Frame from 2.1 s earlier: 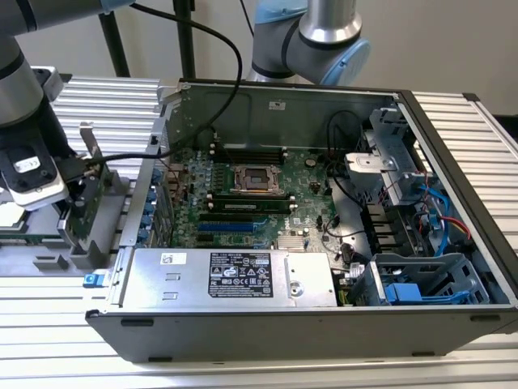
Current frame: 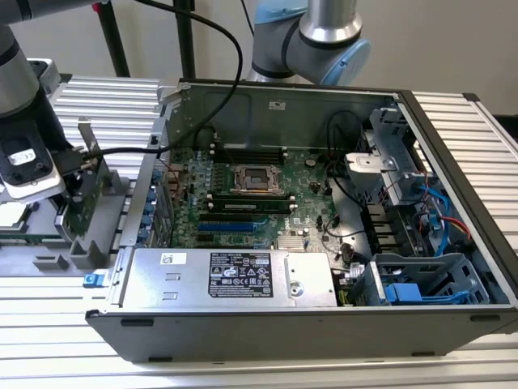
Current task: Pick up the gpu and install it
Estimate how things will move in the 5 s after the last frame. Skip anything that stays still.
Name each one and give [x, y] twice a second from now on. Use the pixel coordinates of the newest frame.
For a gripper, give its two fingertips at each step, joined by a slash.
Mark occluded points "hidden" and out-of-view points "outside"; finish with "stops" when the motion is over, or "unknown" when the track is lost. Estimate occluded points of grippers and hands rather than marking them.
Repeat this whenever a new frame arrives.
green graphics card: [81, 189] [80, 188] [80, 186] [79, 186] [79, 186] [78, 184] [77, 182] [76, 181] [76, 179] stops
black robot gripper: [69, 194]/[83, 194] [68, 194]/[83, 194] [67, 192]/[82, 192] [67, 191]/[82, 191] [66, 190]/[81, 190] [66, 189]/[81, 189] [65, 188]/[80, 188] [64, 186]/[79, 186] [63, 185]/[78, 185] stops

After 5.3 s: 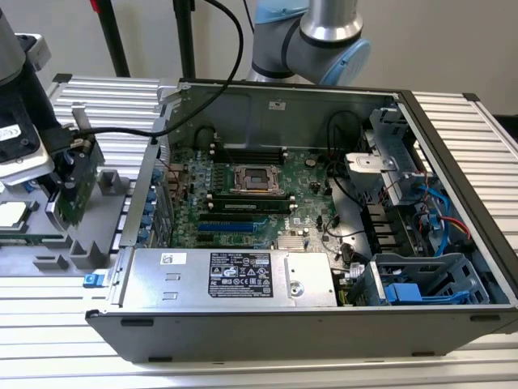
green graphics card: [74, 176] [73, 173] [72, 171] [71, 170] [70, 168] [70, 167] [69, 165] [68, 164] stops
black robot gripper: [61, 182]/[76, 182] [60, 179]/[75, 179] [59, 176]/[74, 176] [58, 174]/[73, 174] [57, 173]/[72, 173] [56, 172]/[71, 172] [55, 170]/[71, 170] [55, 169]/[70, 169] stops

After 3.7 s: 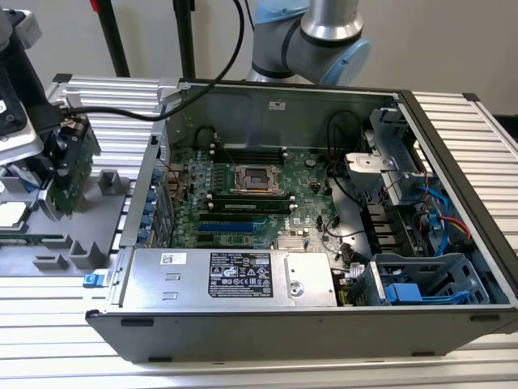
green graphics card: [68, 163] [68, 162] [67, 161] [67, 160] [66, 159] [65, 157] [65, 155] [65, 155] [64, 154] stops
black robot gripper: [54, 169]/[70, 169] [54, 167]/[69, 167] [53, 166]/[68, 166] [52, 165]/[68, 165] [52, 164]/[67, 164] [51, 162]/[66, 162] [50, 160]/[66, 160] [50, 160]/[66, 160] [50, 159]/[65, 159] stops

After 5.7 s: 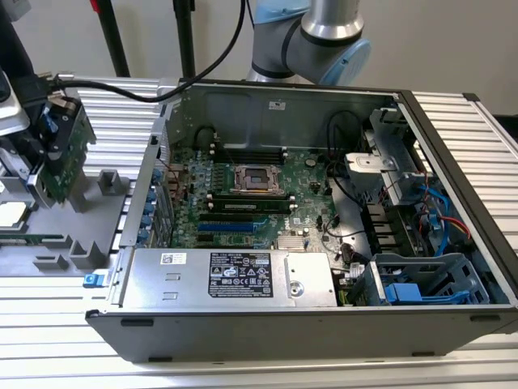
green graphics card: [61, 149] [60, 148] [60, 146] [59, 145] [58, 143] [58, 142] [57, 141] [56, 139] [55, 137] stops
black robot gripper: [46, 154]/[62, 154] [45, 152]/[61, 152] [44, 150]/[60, 150] [43, 149]/[60, 149] [43, 147]/[59, 147] [42, 146]/[58, 146] [41, 145]/[57, 145] [40, 143]/[56, 143] [39, 141]/[55, 141] [38, 139]/[55, 139] [37, 137]/[54, 137]

